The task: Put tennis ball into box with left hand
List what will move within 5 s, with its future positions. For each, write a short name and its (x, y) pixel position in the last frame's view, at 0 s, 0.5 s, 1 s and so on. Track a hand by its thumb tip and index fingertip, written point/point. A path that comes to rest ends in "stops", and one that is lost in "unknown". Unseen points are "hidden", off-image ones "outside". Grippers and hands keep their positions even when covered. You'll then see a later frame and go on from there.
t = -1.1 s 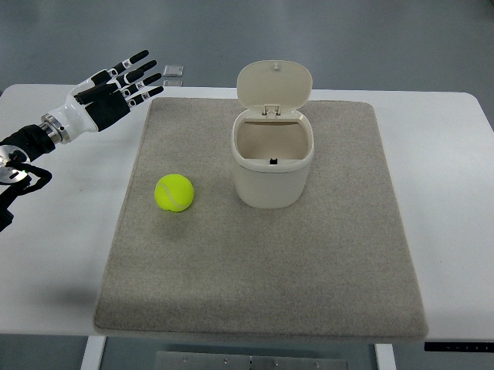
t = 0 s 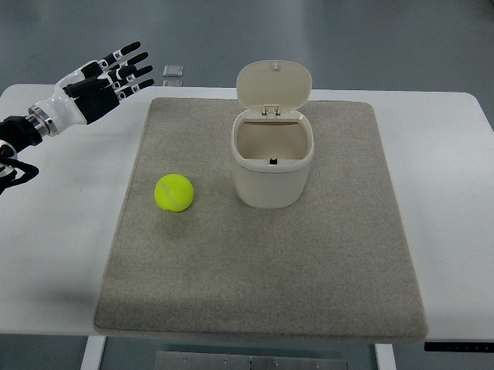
yellow tennis ball: (174, 193) (174, 193) (174, 193) (174, 193) (174, 193) (175, 188) (179, 167) (183, 145) (218, 124) (269, 118) (275, 120)
white and black robot hand: (108, 82)/(140, 44) (141, 125)/(154, 72) (138, 179)/(177, 124) (140, 203)/(196, 159) (148, 208)/(202, 173) (158, 211)/(206, 182) (164, 188)/(208, 163) (171, 165)/(209, 143) (202, 141)/(248, 122) (251, 134)/(297, 118) (258, 136)/(303, 119)

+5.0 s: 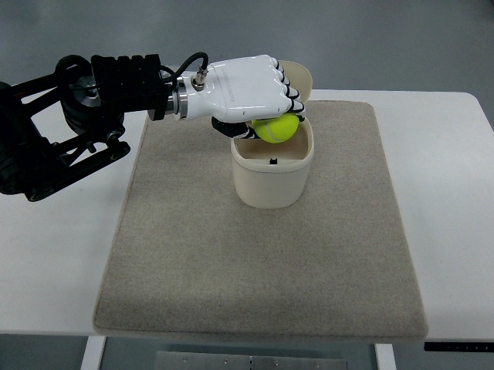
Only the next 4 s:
yellow tennis ball: (276, 120) (276, 136) (278, 149) (277, 153) stops
white and black robot hand: (259, 136)/(303, 119) (250, 140)/(309, 117) (229, 137)/(291, 96) (200, 127)/(250, 66) (179, 112)/(197, 30) (162, 96)/(168, 37) (141, 76)/(153, 34) (122, 73)/(149, 39) (107, 71)/(147, 43)

